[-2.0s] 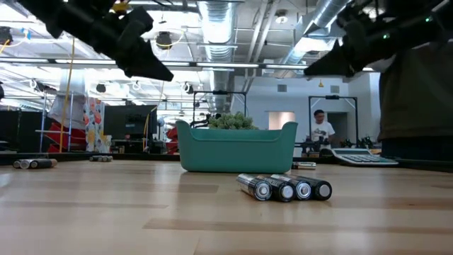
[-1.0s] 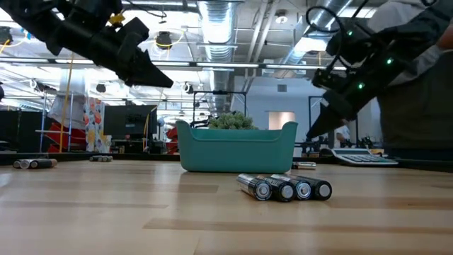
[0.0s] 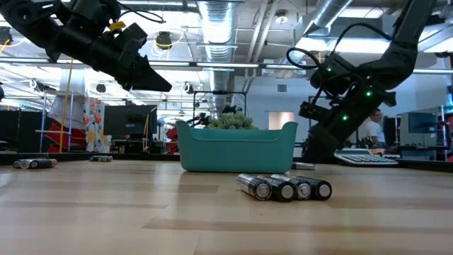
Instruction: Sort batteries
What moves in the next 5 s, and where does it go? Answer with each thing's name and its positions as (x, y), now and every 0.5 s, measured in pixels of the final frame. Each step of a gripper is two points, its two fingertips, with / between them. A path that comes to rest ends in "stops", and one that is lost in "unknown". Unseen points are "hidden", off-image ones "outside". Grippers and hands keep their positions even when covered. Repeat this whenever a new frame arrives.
black and copper battery: (304, 165) (299, 144) (294, 123) (286, 95) (276, 76) hidden hidden hidden hidden hidden hidden
robot's right gripper: (299, 169)/(301, 168) (299, 168)/(300, 168) (293, 143)/(294, 143) (282, 89)/(282, 90) (257, 83)/(257, 88) (266, 80)/(269, 86) (300, 105)/(304, 109) (312, 155)/(315, 154) (303, 170)/(307, 168) (302, 174)/(304, 172) (302, 173)/(304, 172)

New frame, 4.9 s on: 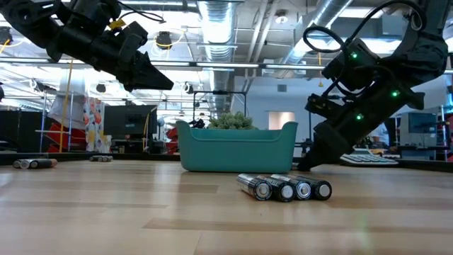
silver and black battery: (299, 167) (301, 159) (304, 150) (303, 130) (286, 88) (233, 67) (165, 53) hidden hidden hidden hidden
robot's left gripper: (171, 87)/(172, 86) (171, 87)/(172, 86) (172, 87)/(172, 85) (171, 87)/(172, 85) (171, 85)/(171, 82) (173, 68)/(167, 60) (147, 51)/(136, 41) (123, 37)/(109, 24) (108, 4)/outside outside outside
robot's right gripper: (303, 173)/(304, 173) (308, 168)/(309, 167) (313, 156)/(314, 156) (313, 138)/(314, 138) (293, 82)/(293, 84) (238, 67)/(239, 68) (173, 54)/(175, 56) (83, 10)/(88, 14) outside outside outside

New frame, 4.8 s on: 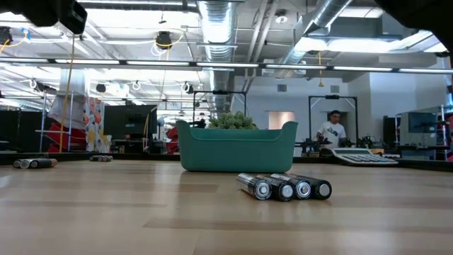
robot's left gripper: outside outside outside outside outside outside outside (117, 23)/(107, 9) (140, 31)/(133, 20) (164, 64)/(163, 57) (178, 80)/(179, 73)
robot's right gripper: outside outside outside outside outside outside outside (211, 23)/(219, 36) (295, 63)/(298, 70) (325, 104)/(329, 107) (321, 120)/(323, 121)

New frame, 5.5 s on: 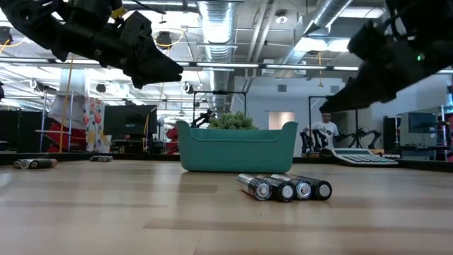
silver and black battery: (254, 187) (254, 187) (254, 187) (254, 187) (254, 187) (252, 187) (245, 187) (244, 187) stops
black and copper battery: (275, 188) (275, 188) (275, 188) (275, 188) (275, 188) (273, 188) (267, 188) stops
silver and black battery: (291, 187) (291, 187) (291, 187) (291, 187) (291, 187) (289, 187) (283, 187) stops
robot's right gripper: (323, 107)/(320, 111) (320, 91)/(312, 102) (297, 114)/(295, 128) (310, 148)/(313, 153) (311, 140)/(318, 148) (305, 170)/(314, 173) (299, 167)/(309, 172) (290, 170)/(301, 173) (294, 182)/(304, 181) (303, 190)/(310, 186) (305, 189)/(307, 188)

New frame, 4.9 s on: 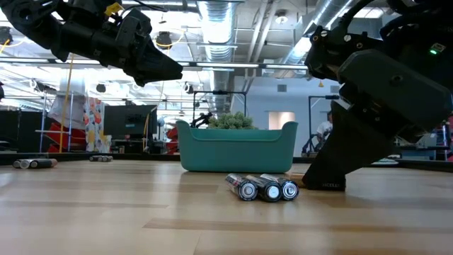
black and copper battery: (316, 182) (314, 178) (310, 161) (298, 126) (271, 89) (236, 62) (218, 42) (230, 41) (248, 73) hidden hidden
robot's left gripper: (181, 76)/(181, 70) (182, 73)/(180, 66) (181, 74)/(180, 67) (179, 67)/(174, 57) (169, 52)/(157, 40) (166, 57)/(155, 48) (161, 63)/(150, 53) (159, 52)/(150, 42) (165, 70)/(159, 63) (172, 86)/(170, 81) (139, 111)/(137, 111)
robot's right gripper: (305, 189)/(307, 188) (302, 182)/(303, 181) (295, 163)/(297, 163) (286, 127)/(287, 127) (261, 88)/(262, 88) (222, 61)/(223, 62) (208, 41)/(210, 42) (217, 35)/(218, 36) (247, 80)/(249, 81) (244, 88)/(251, 93) (252, 61)/(256, 68)

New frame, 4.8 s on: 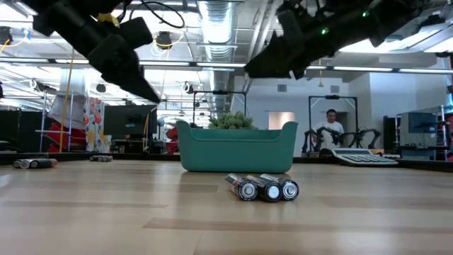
silver and black battery: (241, 187) (241, 187) (241, 187) (241, 187) (241, 187) (241, 187) (240, 188) (240, 190) (245, 189) (249, 189) (241, 162)
black and copper battery: (263, 188) (263, 188) (263, 188) (263, 188) (263, 188) (263, 188) (266, 189) (273, 190) (297, 189) (323, 188) (349, 186)
silver and black battery: (280, 187) (280, 187) (280, 187) (280, 187) (280, 187) (280, 187) (280, 187) (285, 187) (310, 187) (337, 186) (364, 185)
robot's left gripper: (157, 102)/(156, 101) (137, 104)/(133, 100) (159, 107)/(139, 103) (202, 138)/(168, 143) (241, 158)/(214, 168) (236, 173)/(206, 182) (234, 185)/(208, 195) (222, 192)/(205, 197) (206, 199)/(199, 201) (203, 200)/(197, 202) (204, 168)/(197, 169)
robot's right gripper: (245, 70)/(250, 75) (263, 59)/(267, 65) (281, 52)/(284, 59) (281, 50)/(284, 56) stops

